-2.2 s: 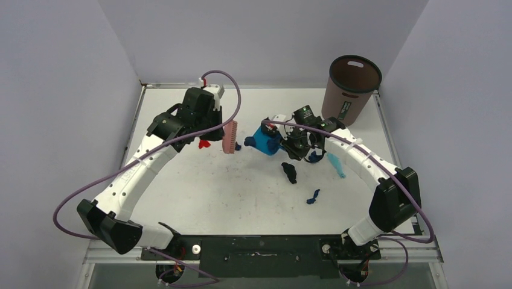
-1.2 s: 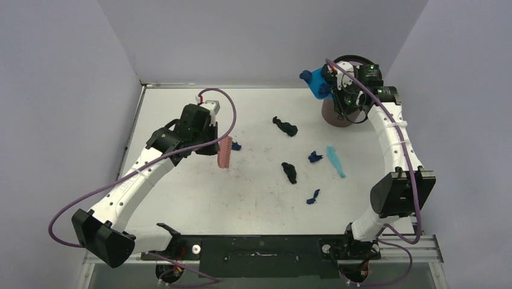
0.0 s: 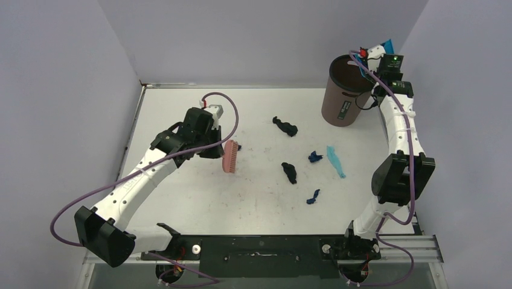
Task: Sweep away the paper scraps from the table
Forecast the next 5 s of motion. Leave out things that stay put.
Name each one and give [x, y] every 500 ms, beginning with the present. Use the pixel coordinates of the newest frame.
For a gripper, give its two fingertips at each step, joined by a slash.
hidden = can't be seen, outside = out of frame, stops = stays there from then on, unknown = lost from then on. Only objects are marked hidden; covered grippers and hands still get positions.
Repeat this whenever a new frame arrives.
pink hand brush: [229, 156] [230, 157] [230, 160] [226, 155] [213, 146] [193, 138] [186, 137] [186, 137] [184, 136] [188, 134] [200, 135]
blue dustpan: [374, 58] [361, 61] [371, 57] [352, 64] [309, 104] [272, 164] [259, 171] [256, 171] [256, 170] [259, 163] [261, 158]
robot's left gripper: [222, 153]/[223, 153] [224, 155]/[225, 155] [223, 157]/[224, 157] [221, 151]/[222, 151] [209, 142]/[210, 142] [192, 131]/[193, 131] [186, 131]/[187, 131] [186, 131]/[187, 131] [185, 131]/[186, 131] [187, 123]/[188, 123] [202, 126]/[202, 126]
robot's right gripper: [381, 89]/[385, 87] [374, 90]/[377, 88] [387, 82]/[390, 80] [373, 81]/[377, 79] [326, 138]/[328, 135] [292, 182]/[293, 179] [284, 182]/[285, 179] [279, 190]/[284, 179] [281, 183]/[282, 181] [283, 166]/[284, 164] [289, 171]/[290, 169]

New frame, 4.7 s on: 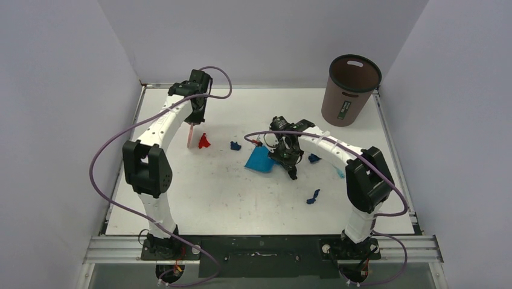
pink hand brush: [191, 133] [208, 136] [241, 137] [257, 119] [268, 82] [284, 111] [267, 136] [287, 136] [274, 150] [250, 117] [238, 129]
blue dustpan: [262, 160] [261, 157] [259, 159] [278, 153] [299, 143] [317, 142] [320, 147] [322, 152] [322, 160] [309, 180] [312, 180]
red paper scrap: [204, 141] [213, 141] [250, 151] [273, 149] [293, 140] [312, 138] [315, 143] [317, 149] [306, 155] [300, 162] [300, 163]
small dark blue paper scrap: [235, 146] [235, 146] [260, 149] [284, 147] [308, 138] [326, 138] [330, 142] [332, 147] [330, 154] [309, 173] [306, 173]
long black paper scrap: hidden hidden hidden [285, 126] [285, 126] [285, 126] [267, 146] [265, 145] [265, 141] stops
short black paper scrap: [291, 170] [291, 170] [291, 170] [295, 169] [295, 168] [295, 168] [295, 168] [295, 168] [283, 169] [255, 161] [254, 160]
robot's left gripper: [192, 124]/[193, 124] [209, 126]/[210, 126] [236, 129]/[237, 129] [246, 116]/[247, 116] [260, 77]/[260, 77] [276, 108]/[277, 107] [257, 133]/[257, 133] [274, 133]/[274, 133] [268, 146]/[269, 146] [243, 112]/[244, 112] [225, 117]/[225, 117]
robot's right gripper: [287, 169]/[288, 167] [286, 167]/[287, 166] [283, 170]/[285, 168] [299, 167]/[301, 165] [319, 163]/[321, 162] [335, 165]/[337, 164] [341, 169]/[343, 168] [344, 175]/[346, 173] [347, 179]/[349, 177] [335, 192]/[337, 190] [343, 188]/[344, 186]

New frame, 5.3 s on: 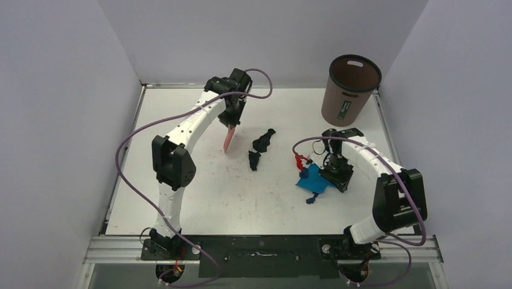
pink hand brush: [230, 137] [247, 135] [273, 139] [277, 144] [261, 137] [240, 143] [219, 158] [217, 170] [245, 158] [270, 152] [278, 154]
blue dustpan: [314, 180] [301, 164] [296, 160] [294, 159] [297, 160] [295, 164] stops
red paper scrap: [301, 163] [291, 148] hidden hidden [301, 155] [297, 157] [293, 161] [290, 160] [288, 158] [288, 159] [295, 161]
small dark blue paper scrap: [304, 173] [289, 157] [296, 161] [299, 164] [300, 164] [298, 168] [295, 173] [291, 171] [288, 168] [288, 169] [293, 169]
long black paper scrap: [264, 141] [264, 141] hidden hidden [283, 149] [282, 151] [279, 152] [276, 151] [277, 147] [282, 151] [289, 157]
short black paper scrap: [254, 160] [254, 160] [254, 160] [254, 160] [254, 160] [241, 167] [228, 172] [230, 170] [252, 159] [276, 155] [288, 161]
robot's left gripper: [230, 127]/[231, 127] [252, 123]/[252, 123] [278, 127]/[278, 127] [275, 132]/[276, 132] [266, 112]/[267, 112] [238, 132]/[239, 133] [224, 141]/[225, 142] [222, 160]/[222, 160] [248, 139]/[248, 139] [278, 135]/[279, 135] [281, 139]/[281, 140]
robot's right gripper: [341, 192]/[342, 190] [326, 177]/[327, 175] [318, 171]/[319, 170] [319, 174]/[321, 172] [322, 173]/[323, 171] [321, 175]/[323, 173] [314, 182]/[315, 180] [321, 174]/[322, 172] [317, 172]/[317, 170] stops

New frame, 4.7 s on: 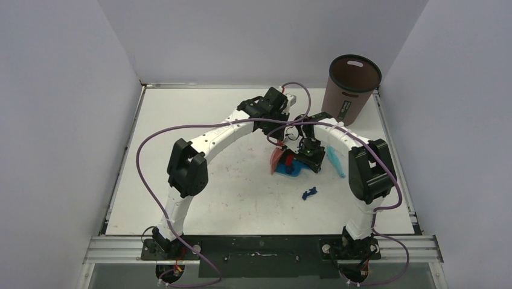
pink hand brush: [277, 157] [279, 152] [279, 131] [285, 131] [289, 136] [288, 147] [283, 143] [269, 132] [228, 144] [218, 154] [224, 154]
blue dustpan: [290, 164] [294, 166] [310, 171] [319, 173] [318, 174] [312, 170] [307, 163] [303, 154] [300, 126] [310, 96] [347, 72]
red paper scrap: [289, 160] [301, 162] [316, 169] [326, 172] [323, 172] [317, 168] [312, 161] [310, 152] [309, 123] [321, 95] [356, 74]
small dark blue paper scrap: [289, 169] [297, 169] [312, 176] [320, 179] [319, 180] [313, 176] [308, 171] [305, 163] [303, 135] [312, 106] [343, 85]
long black paper scrap: [284, 156] [294, 158] [299, 151] [299, 146] [300, 150] [300, 158] [298, 157] [296, 150] [293, 119] [305, 86] [345, 60]
short black paper scrap: [282, 160] [293, 162] [302, 162] [304, 160] [303, 163] [301, 169] [297, 167] [293, 161] [290, 133] [300, 102] [334, 78]
robot's left gripper: [283, 139]/[283, 139] [281, 132]/[281, 132] [282, 115]/[283, 115] [291, 111]/[292, 111] [298, 129]/[299, 129] [297, 136]/[298, 136] [291, 128]/[291, 129] [275, 107]/[276, 108] [226, 122]/[226, 122] [220, 136]/[220, 136] [224, 138]/[225, 138]
robot's right gripper: [315, 172]/[316, 170] [323, 176]/[324, 174] [337, 184]/[339, 182] [346, 193]/[348, 191] [342, 188]/[344, 186] [334, 187]/[336, 185] [328, 181]/[330, 179] [326, 175]/[328, 174] [325, 147]/[326, 146] [329, 121]/[331, 119] [360, 103]/[362, 103]

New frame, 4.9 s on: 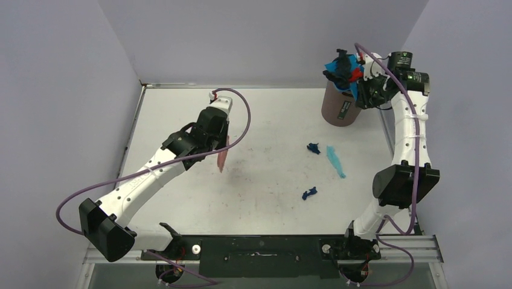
pink hand brush: [223, 153] [228, 156] [233, 161] [235, 163] [273, 168] [319, 174] [358, 173] [341, 185] [287, 185] [306, 143] [330, 149]
blue dustpan: [344, 74] [372, 54] [363, 62] [379, 51] [368, 89] [354, 106] [351, 110] [345, 120] [344, 124] [349, 127] [357, 130]
thin twisted dark blue paper scrap: [309, 193] [309, 193] [309, 193] [309, 193] [309, 193] [309, 193] [309, 193] [309, 193] hidden [277, 188] [277, 188]
long black paper scrap: [342, 62] [370, 40] hidden hidden hidden hidden hidden hidden hidden hidden hidden
robot's left gripper: [223, 138]/[224, 138] [227, 141]/[228, 141] [232, 146]/[233, 146] [233, 149]/[234, 150] [263, 152]/[264, 153] [318, 159]/[318, 159] [358, 151]/[359, 151] [335, 172]/[336, 172] [278, 168]/[279, 168] [285, 125]/[285, 125] [321, 133]/[322, 133]
robot's right gripper: [356, 105]/[358, 104] [384, 87]/[387, 86] [383, 85]/[384, 82] [401, 74]/[403, 72] [392, 112]/[395, 110] [357, 146]/[359, 145] [354, 144]/[357, 143] [357, 148]/[360, 147] [358, 150]/[361, 149] [361, 152]/[364, 151] [369, 158]/[372, 157]

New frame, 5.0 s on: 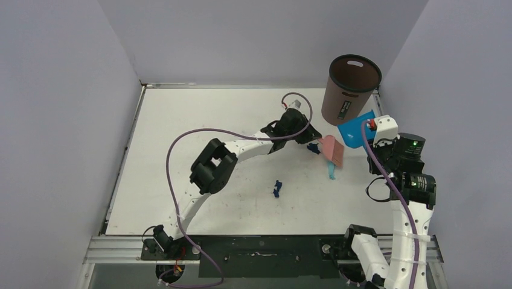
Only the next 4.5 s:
pink hand brush: [330, 149] [300, 156] [261, 165] [232, 158] [218, 169] [237, 175] [273, 181] [277, 170] [278, 152] [288, 146]
blue dustpan: [358, 130] [352, 142] [336, 173] [314, 191] [299, 193] [293, 194] [291, 193] [302, 189] [316, 185] [321, 183]
small dark blue paper scrap: [314, 148] [297, 143] [294, 143] [294, 143] [294, 143] [294, 143] [294, 143] [294, 143] [295, 144] [298, 146]
thin twisted dark blue paper scrap: [277, 188] [277, 188] [270, 193] [268, 194] [267, 195] [267, 195] [291, 202] [299, 197] [309, 191] [313, 189]
light blue paper strip: [331, 162] [303, 166] [266, 176] [263, 176] [262, 176] [262, 176] [287, 172] [299, 167] [303, 164] [302, 164]
robot's left gripper: [321, 134]/[322, 134] [287, 144]/[288, 144] [251, 153]/[251, 153] [230, 132]/[231, 132] [219, 151]/[220, 151] [244, 156]/[245, 156] [273, 163]/[274, 163] [277, 159]/[277, 159] [269, 122]/[270, 122] [293, 118]/[294, 119]
robot's right gripper: [369, 158]/[372, 157] [366, 167]/[369, 166] [358, 187]/[360, 185] [340, 197]/[341, 194] [326, 201]/[327, 199] [320, 202]/[321, 200] [318, 202]/[319, 200] [329, 193]/[330, 191] [350, 196]/[351, 194] [351, 197]/[352, 195]

